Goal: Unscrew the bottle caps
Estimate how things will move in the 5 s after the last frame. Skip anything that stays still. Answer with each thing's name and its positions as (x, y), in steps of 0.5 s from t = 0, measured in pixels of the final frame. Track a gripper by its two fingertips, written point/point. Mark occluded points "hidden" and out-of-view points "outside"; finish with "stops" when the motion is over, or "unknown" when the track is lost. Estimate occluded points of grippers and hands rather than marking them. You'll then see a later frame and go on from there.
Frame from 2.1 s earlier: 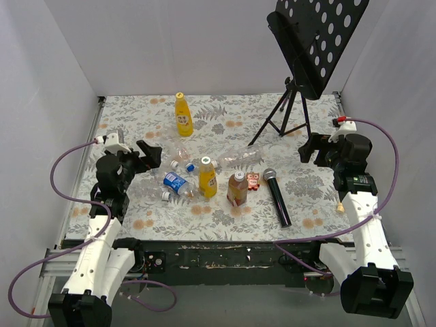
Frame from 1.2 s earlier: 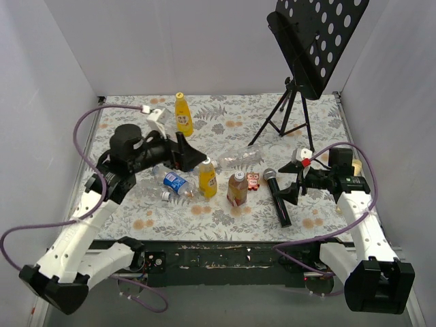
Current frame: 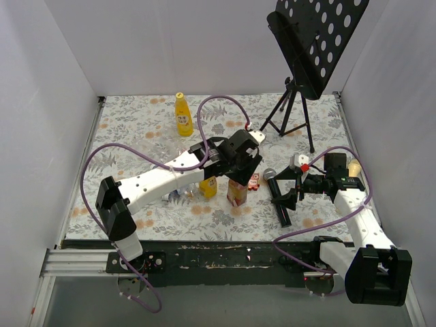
amber tea bottle with white cap: (237, 189) (237, 189) (240, 187) (247, 186) (253, 185) (257, 186) (261, 185) (263, 182) (263, 181) (264, 182) (264, 188)
robot's left gripper: (236, 172)/(247, 179) (236, 174)/(244, 179) (238, 173)/(245, 178) (241, 166)/(249, 169) (244, 170)/(252, 173) (245, 170)/(253, 173) (249, 171)/(257, 175) (246, 167)/(254, 167) (248, 163)/(256, 162) (232, 159)/(249, 156) (214, 154)/(233, 171)
robot's right gripper: (271, 199)/(274, 178) (270, 200)/(274, 179) (270, 201)/(273, 179) (270, 205)/(270, 182) (271, 207)/(271, 183) (272, 208)/(271, 184) (270, 204)/(268, 180) (261, 198)/(263, 175) (260, 184)/(265, 169) (261, 188)/(263, 178) (263, 199)/(263, 187)

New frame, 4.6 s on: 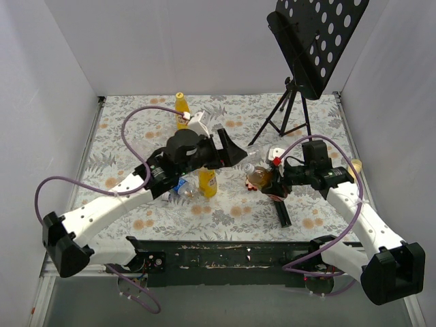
amber tea bottle with white cap: (264, 182) (264, 189) (264, 194) (264, 194) (264, 195) (264, 192) (264, 187) (264, 185) (265, 186) (266, 189) (265, 193)
robot's left gripper: (228, 156)/(247, 153) (214, 156)/(231, 175) (222, 166)/(231, 195) (230, 172)/(236, 200) (244, 176)/(248, 198) (250, 184)/(251, 189) (248, 173)/(253, 173) (247, 170)/(253, 169) (240, 162)/(260, 165) (229, 155)/(243, 179) (232, 163)/(241, 191)
robot's right gripper: (261, 190)/(263, 179) (262, 200)/(263, 188) (262, 204)/(261, 191) (261, 205)/(260, 192) (261, 205)/(259, 193) (261, 205)/(259, 193) (261, 196)/(262, 184) (261, 194)/(262, 183) (262, 196)/(262, 184) (262, 199)/(262, 187) (262, 202)/(262, 190)

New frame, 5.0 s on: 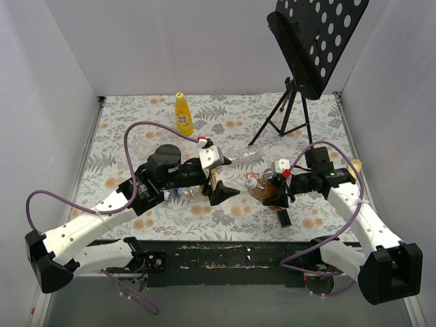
robot's left gripper: (231, 162)/(241, 191) (235, 164)/(244, 192) (239, 168)/(246, 196) (245, 171)/(250, 199) (248, 173)/(252, 199) (252, 177)/(255, 196) (253, 178)/(255, 193) (253, 183)/(255, 190) (250, 179)/(255, 183) (247, 176)/(255, 178) (232, 156)/(248, 175)

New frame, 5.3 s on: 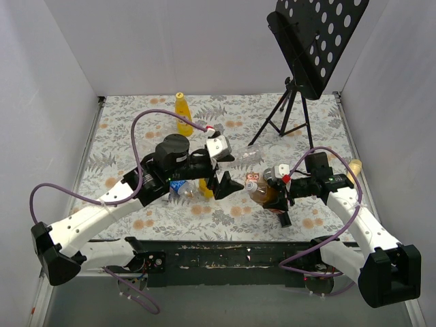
robot's left gripper: (234, 159)/(244, 186) (245, 171)/(249, 197) (251, 179)/(253, 193) (253, 185)/(254, 191) (250, 180)/(255, 182) (248, 179)/(254, 180) (239, 163)/(256, 175) (238, 161)/(246, 189) (248, 173)/(249, 196) (252, 182)/(252, 194) (251, 183)/(254, 188)

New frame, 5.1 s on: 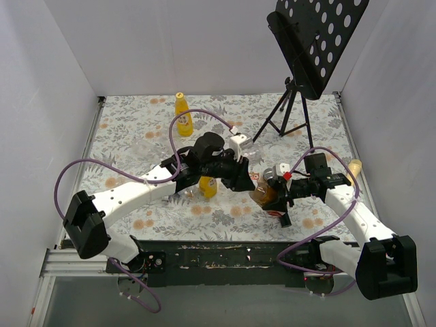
robot's left gripper: (250, 182)/(255, 186) (249, 182)/(255, 183) (238, 159)/(257, 170) (235, 153)/(247, 178) (243, 161)/(247, 190) (250, 170)/(252, 193) (253, 184)/(253, 190) (251, 182)/(255, 185) (249, 181)/(254, 181) (236, 154)/(256, 163) (233, 154)/(243, 181)

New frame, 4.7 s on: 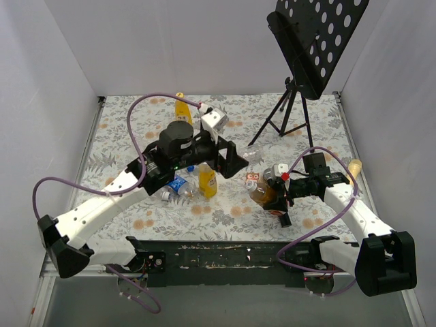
robot's left gripper: (231, 145)/(249, 163) (240, 159)/(245, 189) (248, 167)/(249, 195) (251, 171)/(251, 193) (253, 183)/(253, 190) (249, 181)/(254, 181) (244, 170)/(257, 170) (231, 148)/(250, 160) (230, 158)/(240, 186) (243, 170)/(247, 191) (250, 175)/(251, 193)

